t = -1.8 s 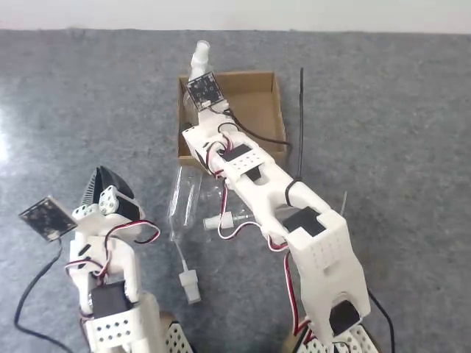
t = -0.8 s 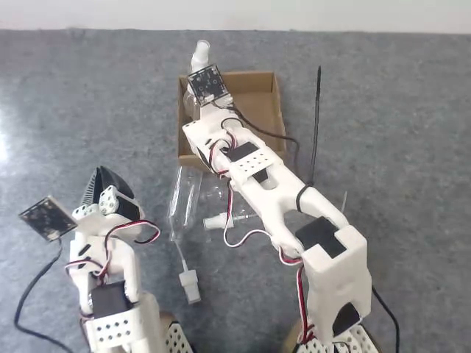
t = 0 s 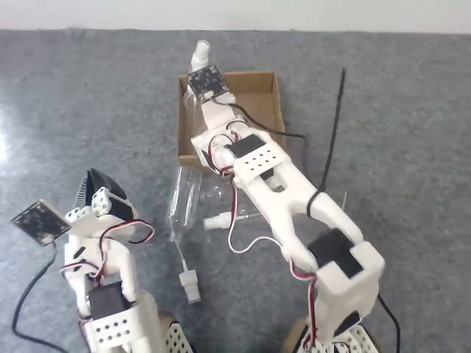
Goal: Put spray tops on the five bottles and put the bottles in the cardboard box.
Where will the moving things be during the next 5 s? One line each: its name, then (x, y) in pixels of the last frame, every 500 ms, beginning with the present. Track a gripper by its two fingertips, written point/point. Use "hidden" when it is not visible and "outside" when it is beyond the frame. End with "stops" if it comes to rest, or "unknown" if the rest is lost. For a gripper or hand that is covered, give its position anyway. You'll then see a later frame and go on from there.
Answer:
white spray top with dip tube: (241, 218) (241, 218) (241, 218) (241, 218) (241, 218) (241, 218) (243, 216) (243, 212) (239, 210) (233, 198) (211, 201)
clear plastic bottle: (269, 213) (269, 213) (269, 213) (269, 213) (269, 213) (269, 213) (270, 213) (269, 213) (265, 214) (255, 207) (232, 213)
left gripper: (85, 174)/(91, 169) (83, 174)/(88, 170) (80, 174)/(85, 171) (78, 174)/(82, 172) (77, 174)/(82, 172) (77, 174)/(82, 172) (78, 174)/(82, 172) (80, 174)/(85, 171) (83, 174)/(88, 170) (132, 187)/(163, 174) (150, 193)/(197, 181)
right gripper: (201, 143)/(227, 131) (218, 163)/(242, 149) (235, 182)/(257, 167) (249, 200)/(269, 182) (254, 213)/(269, 190) (259, 226)/(268, 197) (268, 231)/(272, 199) (272, 230)/(276, 201) (271, 231)/(277, 204) (258, 223)/(269, 198) (235, 231)/(248, 207)

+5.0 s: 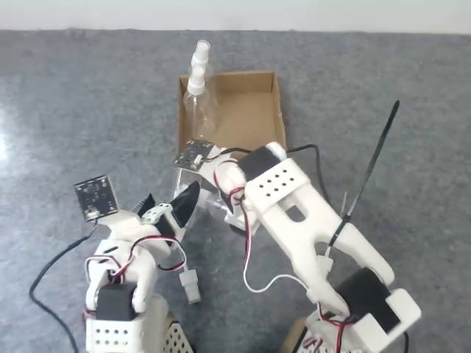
white spray top with dip tube: (211, 201) (195, 203) (178, 205) (173, 217) (166, 224) (164, 238) (162, 246) (160, 254) stops
clear plastic bottle: (232, 213) (216, 217) (200, 220) (207, 224) (232, 223) (235, 227) hidden hidden hidden hidden hidden
left gripper: (150, 193)/(197, 181) (147, 192)/(186, 181) (144, 191)/(174, 182) (132, 188)/(144, 188) (111, 184)/(116, 183) (93, 183)/(99, 180) stops
right gripper: (235, 231)/(248, 207) (219, 233)/(233, 211) (204, 235)/(219, 215) (210, 242)/(223, 217) (232, 243)/(243, 217) (236, 246)/(246, 219) (232, 243)/(244, 217) (229, 241)/(242, 214) (223, 239)/(238, 213) (217, 237)/(234, 212) (212, 235)/(231, 211)

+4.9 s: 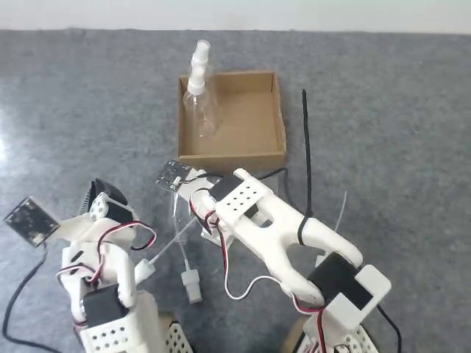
left gripper: (92, 182)/(97, 179) (90, 183)/(95, 180) (87, 183)/(92, 181) (86, 184)/(91, 181) (86, 184)/(91, 181) (98, 189)/(105, 187) (111, 195)/(118, 192) (124, 206)/(133, 204) (132, 233)/(151, 236) (132, 249)/(152, 256) (130, 241)/(145, 247)
right gripper: (212, 235)/(231, 211) (213, 236)/(231, 213) (214, 237)/(232, 215) (216, 238)/(234, 217) (220, 239)/(237, 219) (238, 220)/(258, 203) (256, 201)/(280, 188) (271, 186)/(297, 175) stops

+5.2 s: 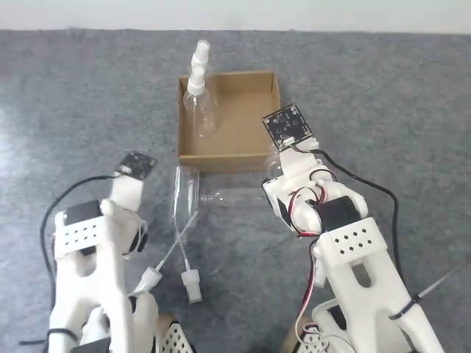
white spray top with dip tube: (163, 260) (163, 260) (152, 254) (140, 252) (140, 252) (140, 252) (140, 252) (135, 253) (127, 254) stops
left gripper: (129, 238)/(143, 244) (135, 240)/(166, 251) (149, 243)/(166, 250) (107, 232)/(118, 233) (63, 242)/(71, 238) (79, 240)/(108, 240) (111, 240)/(149, 244) (123, 242)/(151, 246) (119, 243)/(133, 244) (96, 249)/(105, 248) (87, 254)/(113, 252)

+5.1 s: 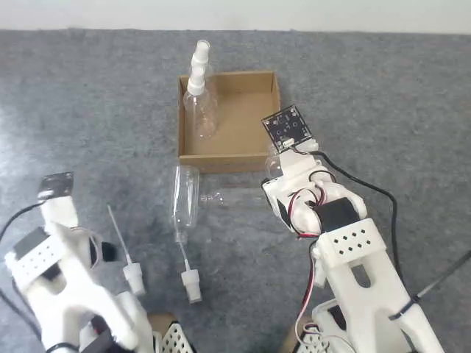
white spray top with dip tube: (127, 255) (127, 255) (120, 252) (112, 247) (106, 238) (108, 241) (108, 241) (99, 244) (88, 249) (79, 268) (73, 287)
left gripper: (86, 255)/(116, 253) (119, 255)/(150, 262) (115, 254)/(135, 258) (108, 249)/(120, 251) (94, 231)/(109, 231) (72, 237)/(95, 232) (95, 227)/(126, 226) (81, 231)/(113, 228) (58, 239)/(90, 234) outside outside

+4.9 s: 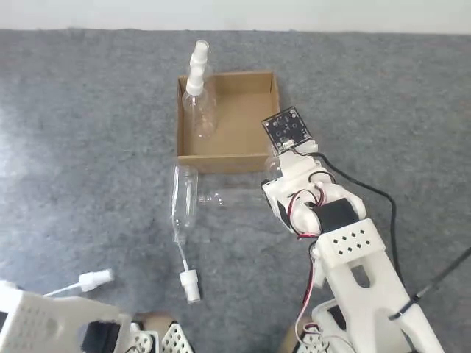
white spray top with dip tube: (73, 287) (73, 287) (73, 287) (73, 287) (73, 287) (72, 286) (71, 285) (69, 279) (58, 270) (40, 258) (23, 240)
left gripper: outside outside outside outside (21, 266)/(35, 287) (49, 266)/(64, 284) (77, 265)/(92, 282) (87, 261)/(100, 277) (77, 252)/(89, 269) (59, 236)/(71, 253) (42, 217)/(53, 234)

